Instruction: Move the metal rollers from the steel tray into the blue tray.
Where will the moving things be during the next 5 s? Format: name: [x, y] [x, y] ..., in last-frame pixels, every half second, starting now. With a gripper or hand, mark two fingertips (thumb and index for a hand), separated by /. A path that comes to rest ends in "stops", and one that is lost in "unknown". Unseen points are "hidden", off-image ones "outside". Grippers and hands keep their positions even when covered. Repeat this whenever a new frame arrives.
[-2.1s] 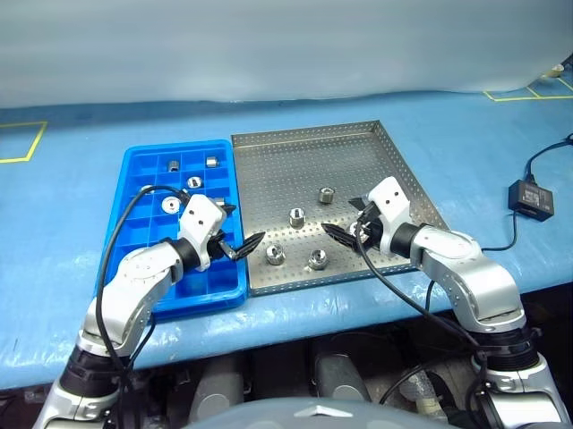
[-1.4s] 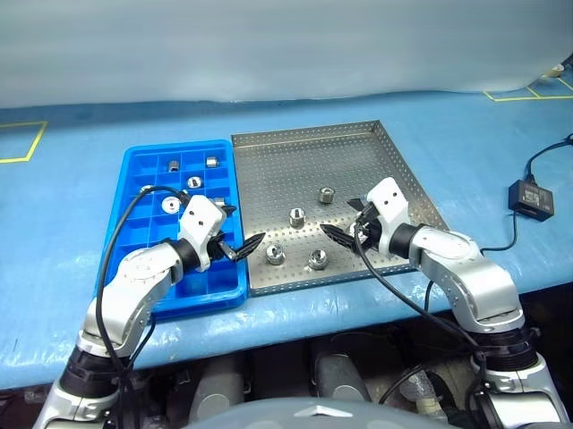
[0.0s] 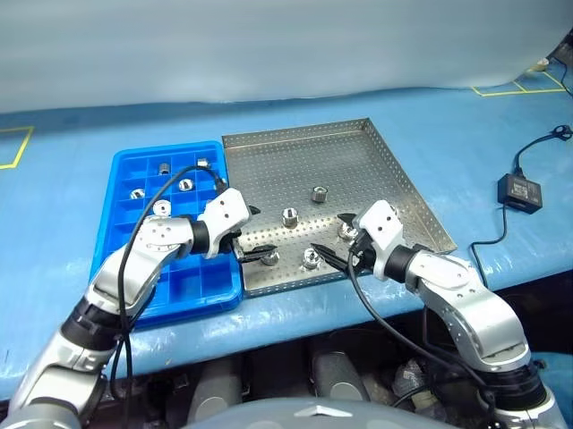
metal roller: [269, 256] [260, 255] [253, 255] [245, 255] [214, 242] [175, 227] [143, 214] hidden [137, 227] [124, 234] [118, 237]
metal roller: [312, 258] [302, 257] [294, 256] [286, 256] [298, 258] [311, 262] [322, 264] [322, 263] [316, 260] [308, 257] [302, 254]
metal roller: [290, 217] [280, 217] [271, 218] [262, 218] [276, 219] [293, 220] [306, 221] [305, 220] [299, 218] hidden hidden
metal roller: [348, 231] [338, 228] [329, 226] [321, 223] [335, 227] [352, 232] [366, 236] hidden hidden [345, 230] [340, 229]
metal roller: [319, 194] [307, 193] [298, 193] [288, 192] [304, 194] [324, 196] [339, 198] hidden [327, 196] [315, 195] [310, 194]
metal roller: [389, 214] hidden hidden [356, 203] [371, 209] [390, 218] [405, 224] [403, 223] [393, 219] [381, 213] [376, 212]
left gripper: [277, 247]/[261, 211] [270, 257]/[258, 223] [263, 261]/[253, 232] [257, 265]/[249, 241] [226, 248]/[214, 233] [189, 226]/[172, 218] [162, 209]/[138, 206] [198, 214]/[164, 202] [299, 242]/[282, 210] [318, 267]/[306, 235] [314, 264]/[302, 239]
right gripper: [311, 243]/[337, 215] [306, 241]/[334, 213] [302, 235]/[330, 207] [298, 230]/[327, 201] [285, 231]/[313, 202] [270, 236]/[295, 204] [258, 238]/[283, 206] [271, 238]/[297, 206] [308, 251]/[335, 223] [324, 252]/[355, 227] [323, 252]/[353, 226]
human hand: outside [536, 307]/[543, 312] [502, 285]/[509, 292] [469, 263]/[475, 272] [486, 279]/[491, 288] [506, 299]/[511, 309] [523, 316]/[526, 327] [520, 314]/[524, 326] [511, 303]/[517, 314] [498, 290]/[504, 301] [492, 284]/[498, 296]

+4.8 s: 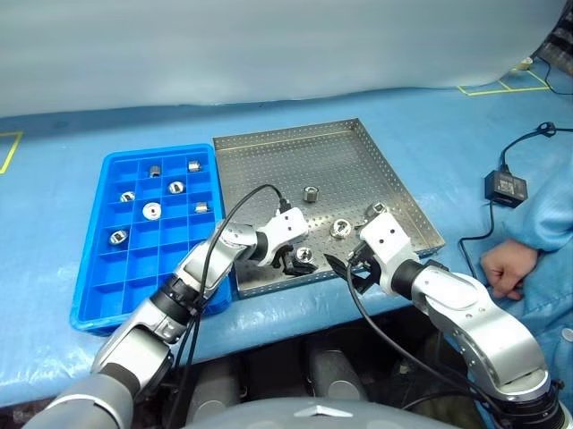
metal roller: [118, 237] [118, 237] [121, 235] hidden [170, 209] [171, 210] [152, 219] [131, 231] [128, 233] stops
metal roller: [304, 256] [301, 250] [276, 221] [188, 220] [145, 256] hidden [128, 284] [117, 294] [114, 296] stops
metal roller: hidden hidden [285, 217] hidden hidden hidden [306, 219] [293, 217] [290, 216] [292, 217] [282, 203]
metal roller: [340, 229] [340, 229] hidden [368, 237] hidden hidden hidden hidden hidden hidden hidden
metal roller: [310, 194] [310, 194] [313, 194] [340, 200] [357, 205] [358, 205] [341, 199] [323, 196] [319, 195] stops
metal roller: [376, 212] [376, 212] [378, 213] [406, 226] [424, 235] [425, 236] [407, 226] [389, 217] [385, 215] stops
left gripper: [317, 267]/[304, 237] [309, 260]/[299, 241] [288, 230]/[274, 214] [203, 224]/[180, 213] [158, 258]/[137, 251] [203, 219]/[156, 210] [287, 210]/[260, 187] [301, 219]/[281, 197] [303, 223]/[284, 204] [302, 220]/[290, 208] [292, 206]/[279, 194]
right gripper: [324, 254]/[355, 228] [321, 250]/[352, 224] [306, 253]/[333, 224] [269, 255]/[290, 219] [261, 260]/[278, 223] [262, 257]/[278, 219] [289, 248]/[314, 217] [300, 246]/[328, 219] [300, 250]/[328, 221] [298, 250]/[326, 221] [293, 245]/[321, 217]
human hand: [492, 284]/[498, 296] [492, 284]/[498, 296] [495, 288]/[501, 299] [523, 319]/[527, 331] [540, 340]/[543, 352] [541, 340]/[544, 353] [524, 320]/[529, 332] [505, 299]/[511, 311] [501, 295]/[508, 307] stops

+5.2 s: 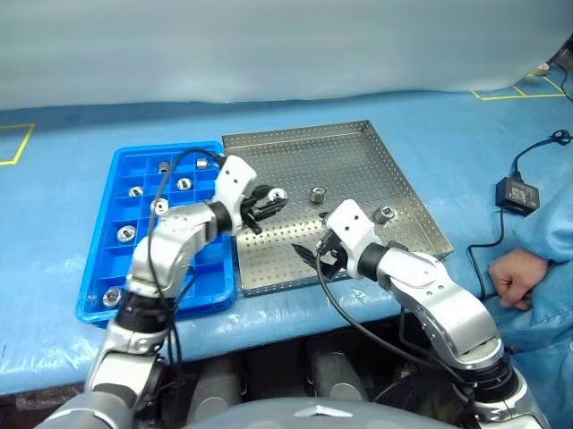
metal roller: [126, 234] hidden hidden [149, 221] [119, 238] [126, 233] [121, 237] [121, 237] [122, 236] [124, 235] [130, 231]
metal roller: [278, 197] [184, 220] hidden hidden [142, 256] [149, 253] [144, 256] [144, 256] [145, 255] [147, 254] [152, 250]
metal roller: hidden [366, 235] hidden hidden [339, 230] [345, 231] [341, 230] [341, 230] hidden hidden [349, 231]
metal roller: [317, 195] [340, 199] [344, 200] hidden [310, 194] [318, 195] [312, 194] [312, 194] [313, 194] [315, 194] [321, 195]
metal roller: [383, 214] [405, 225] [408, 227] [404, 224] hidden [384, 214] hidden hidden hidden [382, 213] [389, 216]
left gripper: [287, 200]/[273, 187] [197, 219]/[176, 212] [191, 232]/[159, 225] [271, 215]/[241, 196] [304, 224]/[280, 198] [294, 226]/[268, 205] [296, 223]/[269, 199] [294, 223]/[267, 200] [290, 222]/[264, 200] [286, 220]/[260, 199] [286, 223]/[259, 202]
right gripper: [291, 243]/[319, 214] [265, 248]/[286, 212] [268, 247]/[289, 211] [295, 215]/[321, 203] [326, 183]/[352, 181] [325, 203]/[355, 204] [329, 212]/[359, 214] [337, 216]/[357, 216] [333, 210]/[351, 206] [323, 198]/[341, 188] [335, 212]/[361, 213]
human hand: [500, 293]/[505, 305] [521, 317]/[526, 329] [524, 321]/[528, 333] [520, 315]/[525, 327] [492, 286]/[498, 298] [500, 293]/[505, 305] [494, 289]/[500, 300] [494, 289]/[500, 300] [495, 289]/[501, 301] [497, 290]/[502, 302] [503, 297]/[509, 308]

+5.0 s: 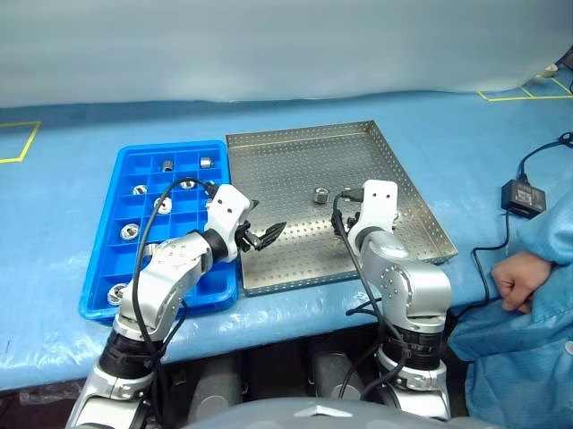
metal roller: [130, 231] [126, 233] hidden hidden [168, 211] [170, 210] [156, 215] [133, 226] [134, 225] stops
metal roller: [152, 250] [149, 252] hidden hidden [185, 232] hidden hidden [154, 245] [155, 244] stops
metal roller: [349, 231] [351, 231] [316, 216] [273, 197] [223, 203] [212, 211] [203, 216] [183, 221] [184, 220] stops
metal roller: [321, 195] [318, 195] [322, 196] [328, 196] [349, 203] [358, 206] [359, 206] hidden hidden hidden hidden
metal roller: [389, 216] hidden hidden [397, 221] [416, 232] [425, 239] [413, 233] [393, 221] [394, 222] [397, 223] hidden
left gripper: [286, 223]/[259, 202] [287, 221]/[261, 200] [263, 219]/[233, 200] [232, 218]/[198, 200] [206, 230]/[165, 220] [216, 230]/[176, 220] [250, 218]/[216, 203] [280, 213]/[250, 193] [278, 220]/[248, 201] stops
right gripper: [335, 212]/[361, 213] [338, 230]/[363, 228] [305, 217]/[326, 210] [261, 201]/[282, 189] [212, 210]/[232, 195] [216, 200]/[235, 185] [266, 184]/[287, 176] [307, 182]/[331, 184] [300, 184]/[325, 185] stops
human hand: [503, 297]/[509, 308] [500, 294]/[505, 306] [505, 299]/[510, 311] [511, 306]/[515, 319] [532, 334]/[537, 347] [542, 347]/[546, 359] [526, 318]/[532, 329] [434, 229]/[434, 234] [335, 162]/[320, 160] [347, 172]/[336, 165] [365, 209]/[356, 201]

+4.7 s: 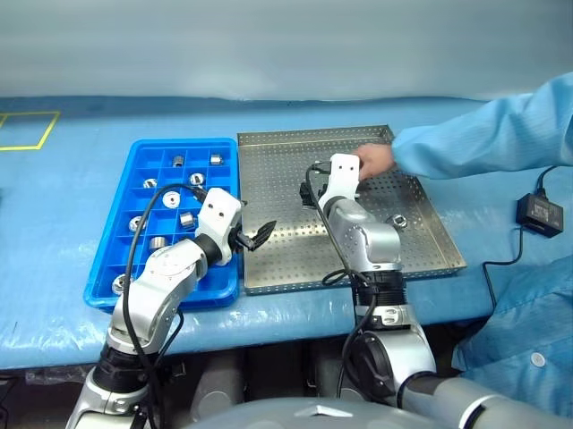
metal roller: [137, 223] [139, 223] [140, 221] [139, 222] [138, 223] [138, 223] [137, 223] [153, 215] [168, 208] [161, 213] [135, 226]
metal roller: [122, 284] [124, 283] [125, 281] [125, 281] [124, 282] [124, 282] hidden [146, 265] [150, 263] [143, 269] [121, 286]
metal roller: [158, 243] [158, 242] [161, 241] [161, 241] [159, 242] [158, 242] [158, 242] [172, 236] [185, 230] [179, 234] [156, 246]
metal roller: [186, 219] [188, 219] [189, 218] [189, 218] [188, 219] [187, 219] hidden [209, 211] [214, 210] [208, 213] [185, 221]
metal roller: hidden hidden hidden [360, 232] [357, 236] [356, 237] [310, 217] [239, 225] [206, 253] [208, 265] hidden
metal roller: [397, 223] hidden hidden [397, 223] hidden hidden [394, 223] [408, 230] [424, 239] [419, 237] [396, 225]
left gripper: [277, 221]/[247, 203] [273, 220]/[244, 202] [281, 222]/[252, 203] [288, 224]/[259, 203] [289, 225]/[261, 204] [291, 225]/[262, 205] [273, 220]/[241, 202] [209, 227]/[167, 215] [175, 236]/[131, 227] [211, 235]/[172, 222] [275, 233]/[244, 213]
right gripper: [302, 183]/[326, 184] [305, 188]/[329, 189] [323, 208]/[350, 208] [338, 226]/[366, 223] [343, 236]/[368, 232] [346, 240]/[368, 235] [299, 223]/[321, 211] [229, 235]/[251, 218] [195, 260]/[217, 242] [222, 256]/[247, 234] [300, 232]/[327, 220]
human hand: [355, 179]/[346, 168] [372, 229]/[363, 223] [463, 265]/[461, 273] [516, 286]/[517, 301] [515, 285]/[515, 300] [514, 284]/[515, 299] [514, 284]/[515, 299] [529, 302]/[529, 317] [546, 322]/[545, 337] [491, 299]/[488, 311] [346, 228]/[337, 233]

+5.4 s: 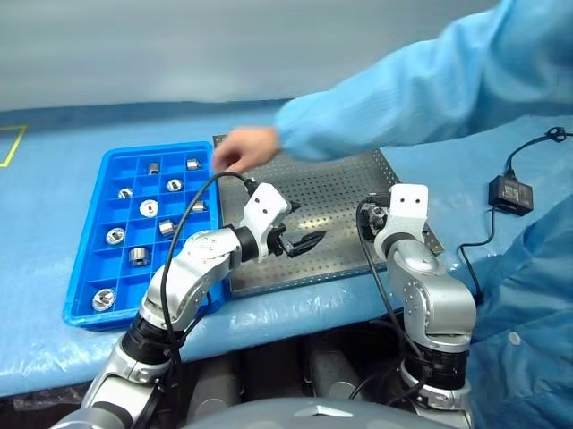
metal roller: [115, 236] [113, 237] [114, 236] [115, 236] [115, 236] [115, 236] [114, 236] hidden [161, 211] hidden hidden
metal roller: [104, 299] [103, 300] [103, 300] [104, 299] [104, 299] [104, 299] [103, 300] hidden hidden hidden [143, 265]
metal roller: [138, 256] [137, 256] [137, 256] [138, 256] [138, 256] [138, 256] [137, 256] hidden [178, 232] hidden hidden
metal roller: [167, 228] [199, 228] [241, 226] [284, 225] [283, 225] [283, 224] [282, 224] hidden hidden hidden hidden
metal roller: hidden hidden hidden hidden hidden hidden hidden [190, 273] [199, 268] [202, 266] [203, 266]
metal roller: [378, 215] hidden hidden hidden hidden hidden hidden [230, 200] [207, 203] [207, 211] [213, 217]
left gripper: [326, 232]/[301, 206] [323, 232]/[297, 206] [322, 231]/[295, 205] [321, 230]/[293, 204] [318, 230]/[292, 204] [318, 230]/[291, 205] [307, 223]/[280, 199] [252, 217]/[217, 200] [207, 229]/[166, 220] [219, 231]/[181, 221] [231, 229]/[195, 217]
right gripper: [362, 212]/[390, 209] [360, 211]/[387, 208] [359, 208]/[384, 206] [357, 206]/[381, 204] [358, 208]/[380, 206] [360, 212]/[380, 209] [337, 192]/[357, 190] [258, 195]/[281, 185] [192, 210]/[215, 194] [189, 195]/[213, 179] [192, 182]/[218, 167]
human hand: [229, 172]/[216, 171] [244, 182]/[231, 178] [307, 160]/[297, 157] [371, 139]/[363, 135] [463, 188]/[453, 187] [508, 236]/[501, 227] [518, 246]/[511, 235] [538, 263]/[532, 253] [564, 291]/[559, 279] [569, 298]/[564, 285] [569, 299]/[565, 286]

